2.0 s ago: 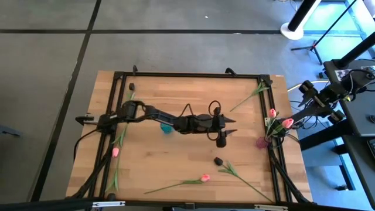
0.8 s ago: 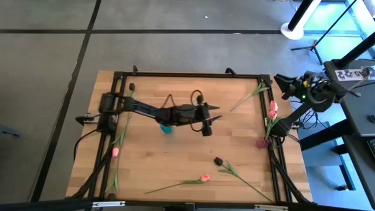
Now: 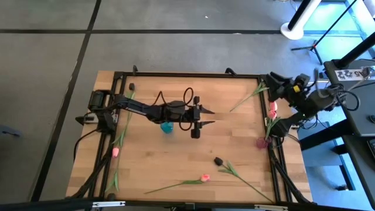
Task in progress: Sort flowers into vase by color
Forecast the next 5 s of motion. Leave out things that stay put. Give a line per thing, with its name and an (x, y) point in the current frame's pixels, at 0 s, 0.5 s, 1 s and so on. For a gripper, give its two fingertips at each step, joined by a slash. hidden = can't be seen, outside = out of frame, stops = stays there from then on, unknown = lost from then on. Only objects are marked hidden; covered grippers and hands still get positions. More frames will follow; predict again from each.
black tulip: (252, 95) (252, 95) (252, 95) (252, 95) (252, 95) (252, 95) (252, 95) (253, 94) (253, 93) (248, 83) (252, 63)
robot's left gripper: (215, 114)/(215, 122) (215, 121)/(214, 128) (210, 133)/(209, 141) (209, 140)/(207, 147) (209, 140)/(207, 147) (209, 140)/(207, 147) (208, 140)/(206, 148) (207, 145)/(205, 152) (203, 149)/(201, 156) (204, 146)/(202, 153) (206, 138)/(205, 145)
robot's right gripper: (266, 75)/(270, 73) (251, 63)/(256, 61) (258, 58)/(263, 59) (257, 69)/(262, 69) (257, 79)/(262, 81) (254, 92)/(258, 94) (253, 91)/(257, 94) (253, 92)/(256, 95) (258, 93)/(258, 93) (249, 78)/(249, 78) (251, 57)/(251, 58)

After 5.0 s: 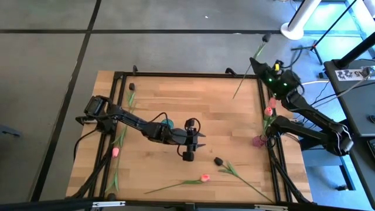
black tulip: (252, 63) (247, 66) (236, 98) (223, 112) (216, 111) (213, 110) (209, 108) (202, 107) (172, 104) (166, 97) (167, 97)
robot's left gripper: (206, 138)/(205, 145) (195, 125)/(197, 135) (205, 118)/(206, 130) (209, 106)/(211, 118) (214, 108)/(214, 120) (213, 103)/(214, 111) (214, 106)/(214, 107) (207, 107)/(207, 107) (178, 104)/(178, 105) (171, 94)/(171, 95) (171, 91)/(171, 91)
robot's right gripper: (251, 57)/(251, 58) (244, 67)/(244, 67) (232, 104)/(232, 104) (220, 115)/(219, 114) (214, 113)/(213, 112) (211, 110)/(211, 109) (207, 109)/(206, 108) (216, 114)/(213, 102) (250, 110)/(244, 93) (269, 104)/(264, 85) (264, 106)/(259, 88)

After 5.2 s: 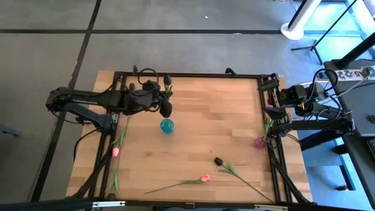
black tulip: (168, 97) (167, 110) (168, 108) stops
black tulip: (129, 107) (129, 107) (129, 107) (129, 107) (129, 107) (129, 107) (138, 94) (148, 100) (158, 111) (166, 107) (169, 106)
pink tulip: (124, 131) (124, 131) (124, 131) (124, 131) (124, 131) (124, 131) (128, 134) (132, 136) (135, 138) stops
robot's left gripper: (172, 93)/(173, 93) (169, 104)/(172, 107) (152, 112)/(156, 115) (128, 112)/(133, 113) (129, 104)/(134, 104) (128, 102)/(131, 102) (139, 93)/(140, 93) (151, 82)/(151, 82) (160, 112)/(160, 112) (167, 106)/(167, 107) (171, 105)/(171, 106)
robot's right gripper: (263, 107)/(258, 89) (261, 111)/(254, 94) (261, 111)/(255, 93) (261, 116)/(254, 98) (260, 117)/(253, 100) (258, 118)/(251, 102) (258, 119)/(251, 103) stops

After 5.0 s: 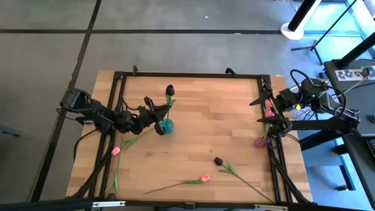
pink tulip: (180, 184) (180, 184) (180, 184) (180, 184) (180, 184) (180, 184) (180, 184) (180, 183) (181, 178) (190, 161) (205, 124)
robot's left gripper: (171, 105)/(171, 106) (169, 102)/(170, 104) (166, 107)/(169, 111) (160, 118)/(161, 125) (168, 158)/(164, 167) (190, 169)/(190, 177) (192, 183)/(192, 190) (190, 179)/(191, 183) (189, 175)/(189, 176) (203, 157)/(203, 157) (215, 119)/(215, 120)
robot's right gripper: (257, 121)/(250, 105) (257, 121)/(249, 106) (257, 121)/(249, 106) (253, 121)/(244, 106) (260, 118)/(250, 103) (260, 118)/(250, 103) (259, 118)/(249, 102) (255, 120)/(247, 104) (256, 121)/(247, 105) (258, 120)/(246, 104) (239, 123)/(228, 108)

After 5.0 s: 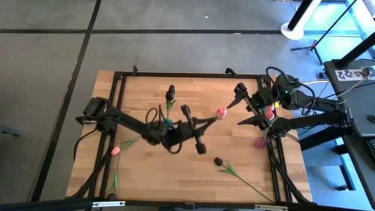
pink tulip: (205, 124) (207, 111) (206, 108) (206, 108) (206, 108) (206, 109) (210, 109) (225, 116) (254, 127) (282, 131) (279, 127)
robot's left gripper: (215, 119)/(215, 120) (214, 106)/(214, 106) (211, 103)/(212, 103) (213, 104)/(213, 104) (213, 104)/(213, 104) (213, 104)/(213, 104) (212, 104)/(215, 109) (198, 134)/(202, 144) (184, 163)/(186, 173) (188, 154)/(191, 163) (188, 155)/(191, 164)
robot's right gripper: (239, 123)/(228, 108) (241, 123)/(229, 107) (238, 124)/(225, 109) (228, 118)/(218, 102) (218, 113)/(211, 97) (216, 107)/(212, 96) (213, 100)/(213, 99) (216, 108)/(216, 108) (274, 121)/(274, 121) (291, 128)/(291, 128) (285, 121)/(285, 121)

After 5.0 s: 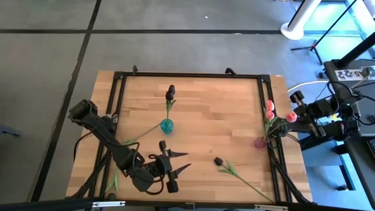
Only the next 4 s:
pink tulip: (279, 127) (274, 129) (270, 130) stops
pink tulip: (135, 139) (135, 139) (135, 139) (135, 139) (135, 139) (135, 136) (132, 123) (142, 118) (150, 118)
robot's left gripper: (188, 155)/(191, 164) (187, 157)/(189, 167) (186, 157)/(188, 166) (172, 147)/(176, 153) (133, 142)/(138, 146) (126, 138)/(129, 141) (127, 128)/(127, 128) (147, 115)/(147, 115) (149, 116)/(149, 116)
robot's right gripper: (285, 121)/(285, 121) (279, 124)/(278, 124) (292, 121)/(289, 113) (309, 119)/(303, 108) (308, 119)/(302, 109) (299, 120)/(294, 110) (299, 121)/(293, 110) (299, 121)/(293, 111) (295, 122)/(290, 112)

